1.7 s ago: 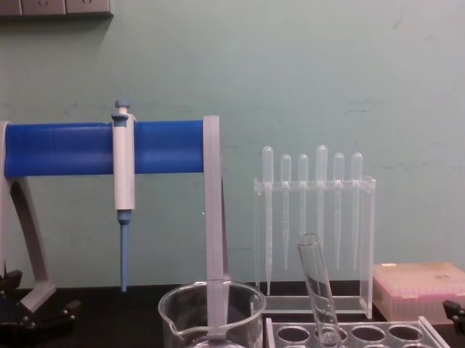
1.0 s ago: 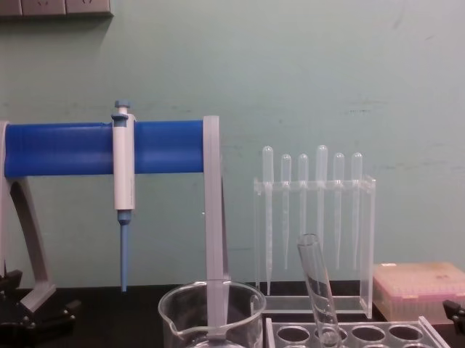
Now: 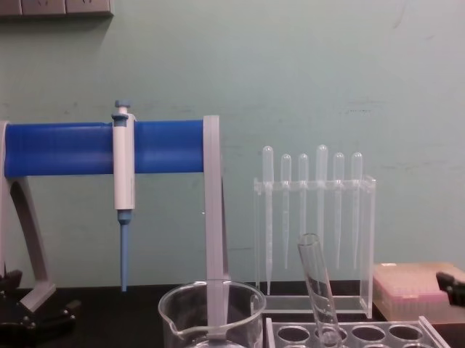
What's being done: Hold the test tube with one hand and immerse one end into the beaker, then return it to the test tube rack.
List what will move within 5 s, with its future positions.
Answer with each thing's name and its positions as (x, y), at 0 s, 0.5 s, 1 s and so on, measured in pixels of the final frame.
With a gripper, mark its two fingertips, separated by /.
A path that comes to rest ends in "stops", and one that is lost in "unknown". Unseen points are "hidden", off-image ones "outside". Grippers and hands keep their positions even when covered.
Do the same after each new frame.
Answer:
glass test tube: (324, 314) (324, 314) (324, 314) (324, 314) (324, 314) (324, 314) (323, 312) (322, 309) (325, 294) (330, 258) (328, 218)
robot's right gripper: (444, 283)/outside (416, 262)/(455, 223) (361, 291)/(379, 250) (341, 314)/(353, 273) (315, 318)/(326, 276) (304, 316)/(316, 272) (305, 309)/(314, 277) (310, 298)/(314, 285) (311, 296)/(314, 286) (323, 232)/(328, 224) (321, 180)/(325, 175)

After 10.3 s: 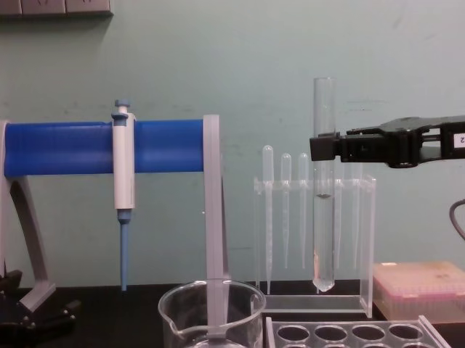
glass test tube: (324, 184) (324, 184) (324, 184) (324, 184) (317, 176) (279, 148) (240, 178) (222, 225) (221, 271) (219, 298) (219, 306)
robot's right gripper: (318, 152)/(323, 148) (318, 152)/(323, 148) (318, 152)/(323, 148) (318, 152)/(323, 148) (317, 151)/(322, 147) (269, 103)/(275, 101) (224, 131)/(230, 129) (218, 189)/(224, 185) (213, 242)/(218, 236) (212, 272)/(218, 264) (211, 284)/(217, 276)

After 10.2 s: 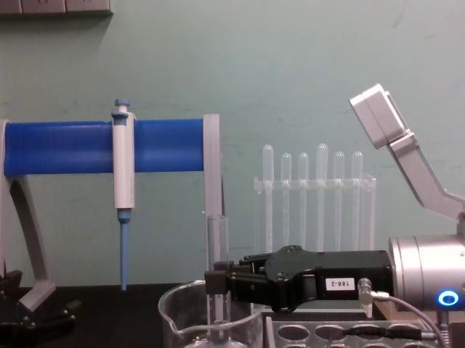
glass test tube: (219, 308) (219, 308) (219, 308) (219, 308) (219, 308) (219, 308) (218, 282) (217, 216) (265, 198) (320, 217) (349, 246)
robot's right gripper: (212, 282)/(218, 274) (212, 282)/(218, 274) (212, 282)/(218, 274) (212, 282)/(218, 274) (212, 283)/(218, 275) (212, 283)/(218, 275) (211, 267)/(216, 259) (208, 183)/(215, 176) (255, 123)/(262, 117) (322, 193)/(328, 184) (347, 217)/(353, 209)

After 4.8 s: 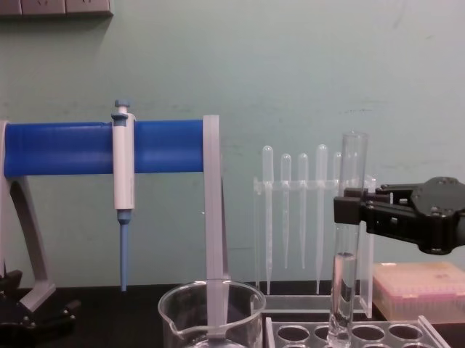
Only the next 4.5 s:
glass test tube: (347, 241) (352, 253) (351, 282) (347, 307) (344, 317) (342, 323) (340, 326) stops
robot's right gripper: (341, 212)/(348, 204) (347, 224)/(353, 216) (345, 254)/(351, 246) (342, 280)/(348, 272) (338, 284)/(347, 272) (331, 244)/(353, 218) (378, 164)/(422, 141) (425, 242)/outside (419, 258)/outside (420, 260)/outside

